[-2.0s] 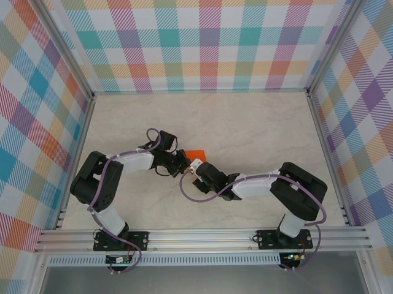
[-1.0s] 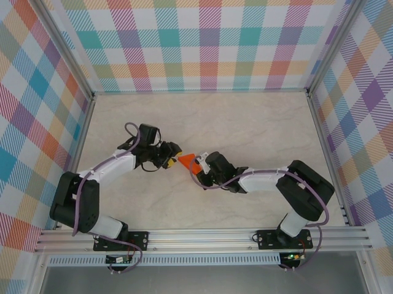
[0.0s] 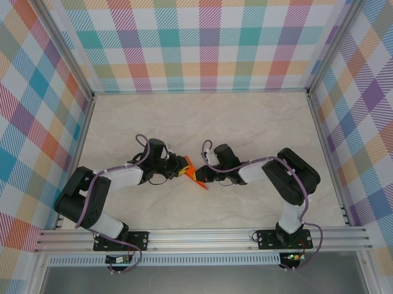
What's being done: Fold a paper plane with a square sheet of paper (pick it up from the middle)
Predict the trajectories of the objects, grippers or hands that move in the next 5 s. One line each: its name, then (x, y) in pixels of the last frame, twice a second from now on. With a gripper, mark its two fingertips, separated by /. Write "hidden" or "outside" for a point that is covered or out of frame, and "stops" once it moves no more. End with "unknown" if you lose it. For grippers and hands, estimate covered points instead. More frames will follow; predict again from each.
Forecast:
robot's left gripper: (188, 168)/(190, 166) (189, 173)/(191, 172) stops

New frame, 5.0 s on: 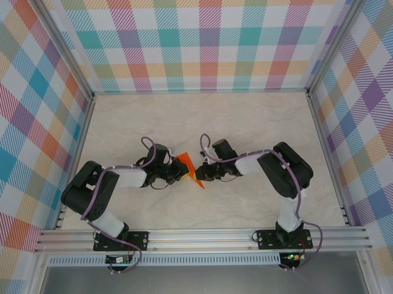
robot's right gripper: (194, 178)/(194, 178) (194, 177)/(194, 177) (194, 175)/(197, 175) (191, 180)/(199, 175) (190, 176)/(196, 169) (191, 177)/(194, 173) (193, 176)/(193, 176) (191, 177)/(191, 176) stops

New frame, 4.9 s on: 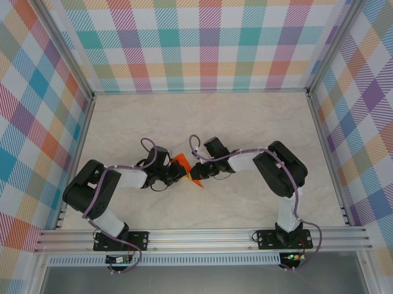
robot's right gripper: (190, 177)/(190, 177) (190, 177)/(190, 177) (192, 179)/(193, 179) (193, 181)/(195, 180) (195, 182)/(196, 182) (198, 183)/(198, 183) (199, 182)/(201, 182) (193, 180)/(193, 180) (196, 184)/(196, 184) (197, 184)/(197, 184) (201, 187)/(201, 187)

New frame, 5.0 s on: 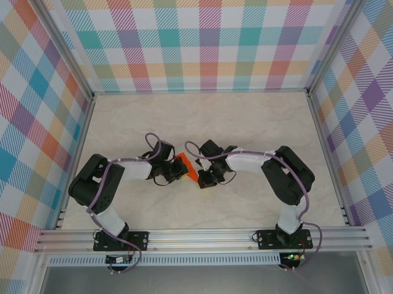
orange folded paper: (188, 167) (188, 168) (189, 169) (190, 170) (191, 171) (191, 171) (192, 172) stops
robot's left gripper: (187, 173)/(187, 173) (187, 173)/(187, 173) (188, 173)/(188, 173) (189, 172)/(189, 171) (187, 172)/(188, 171) (186, 170)/(186, 170) (186, 170)/(186, 170) (179, 165)/(180, 165) (165, 155)/(167, 154) (188, 165)/(188, 165) (195, 175)/(195, 175)
robot's right gripper: (201, 187)/(201, 187) (200, 183)/(200, 183) (194, 179)/(194, 179) (198, 183)/(198, 183) (199, 184)/(199, 184) (199, 184)/(199, 184) (201, 186)/(201, 186) (201, 186)/(201, 186) (203, 187)/(203, 187) stops

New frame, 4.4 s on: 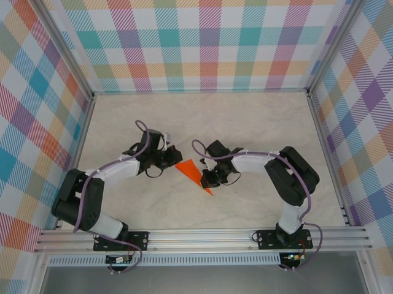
robot's left gripper: (182, 158)/(183, 158) (195, 174)/(195, 174) (191, 173)/(191, 173) (175, 163)/(175, 163) (174, 156)/(174, 156) (190, 171)/(190, 171) (189, 172)/(189, 172) (189, 171)/(189, 171) (188, 170)/(188, 170) (189, 168)/(189, 168) (183, 152)/(193, 148)
robot's right gripper: (203, 188)/(203, 188) (204, 188)/(204, 188) (204, 188)/(204, 188) (204, 188)/(204, 188) (204, 188)/(204, 188) (204, 188)/(204, 188) (198, 180)/(198, 180) (195, 181)/(195, 181) (204, 189)/(204, 189) (214, 195)/(214, 195) (216, 170)/(232, 171)

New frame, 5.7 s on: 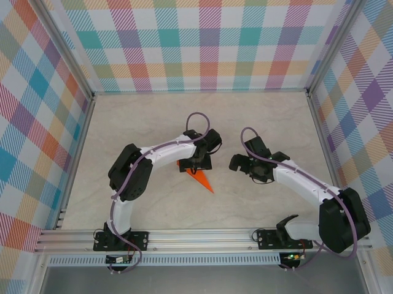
orange folded paper: (194, 171) (195, 171) (195, 171) (212, 154) (212, 164) (210, 169) stops
robot's left gripper: (186, 169)/(203, 168) (186, 172)/(199, 170) (191, 172)/(192, 171) (204, 149)/(204, 149) (206, 163)/(206, 163) (201, 170)/(201, 170) (199, 170)/(199, 170) (199, 170)/(199, 170) (200, 169)/(200, 169) (188, 169)/(196, 164) (160, 172)/(180, 163)
robot's right gripper: (234, 166)/(254, 173) (235, 166)/(255, 174) (235, 165)/(255, 173) (237, 158)/(257, 167) (225, 157)/(238, 163) (212, 172)/(221, 174) (206, 171)/(215, 172) (205, 174)/(216, 175) (203, 179)/(213, 180) (209, 178)/(214, 178) (210, 178)/(213, 178)

